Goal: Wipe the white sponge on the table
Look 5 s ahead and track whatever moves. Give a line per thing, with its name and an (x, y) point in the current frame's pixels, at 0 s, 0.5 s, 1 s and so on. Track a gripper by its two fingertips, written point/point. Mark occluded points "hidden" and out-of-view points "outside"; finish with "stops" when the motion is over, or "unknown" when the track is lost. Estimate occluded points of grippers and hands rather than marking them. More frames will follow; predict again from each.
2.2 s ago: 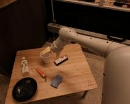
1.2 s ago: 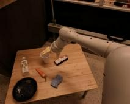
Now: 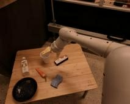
robot's right gripper: (42, 55)/(55, 56) (46, 52)/(60, 54) (45, 62)/(59, 64) (47, 70)/(61, 73) (54, 72)/(66, 77) (52, 71)/(65, 76) (53, 73)/(65, 77) (50, 74)/(63, 78) (51, 75)/(64, 79) (51, 75)/(64, 80) (52, 75)/(64, 80)

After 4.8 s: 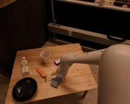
blue-grey sponge: (57, 81) (55, 81) (55, 81) stops
robot's right gripper: (51, 75)/(64, 80) (54, 76)/(61, 80) (54, 78)/(61, 80) (53, 78)/(62, 81) (49, 74)/(63, 78) (48, 74)/(61, 78) (47, 76)/(60, 78) (47, 77)/(60, 79) (45, 78)/(59, 79) (46, 79)/(59, 80) (48, 80)/(57, 81)

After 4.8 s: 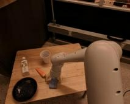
blue-grey sponge: (54, 82) (53, 82) (54, 82) (59, 82) (65, 83) (69, 81) (73, 78) (77, 75) (75, 70) (70, 65) (63, 66)
robot's right gripper: (46, 79)/(59, 81) (49, 80)/(57, 81) (50, 81)/(57, 81) (58, 80)/(60, 80) (64, 81)/(65, 81) (71, 80)/(72, 80) (75, 76)/(76, 77) (78, 73)/(78, 74) (76, 68)/(76, 68) (70, 63)/(71, 64) (63, 62)/(64, 63)

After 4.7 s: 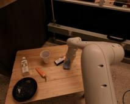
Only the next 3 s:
blue-grey sponge: (67, 64) (61, 68) (54, 72) (55, 78) (60, 81) (67, 80) (71, 80)
black and white eraser: (61, 60) (58, 61) (54, 61) stops
translucent plastic cup: (45, 56) (44, 56) (43, 56) stops
robot's right gripper: (67, 63)/(68, 63) (59, 64)/(60, 64) (53, 69)/(54, 69) (54, 77)/(55, 77) (60, 80)/(61, 80) (69, 81)/(70, 81) (74, 75)/(75, 75)

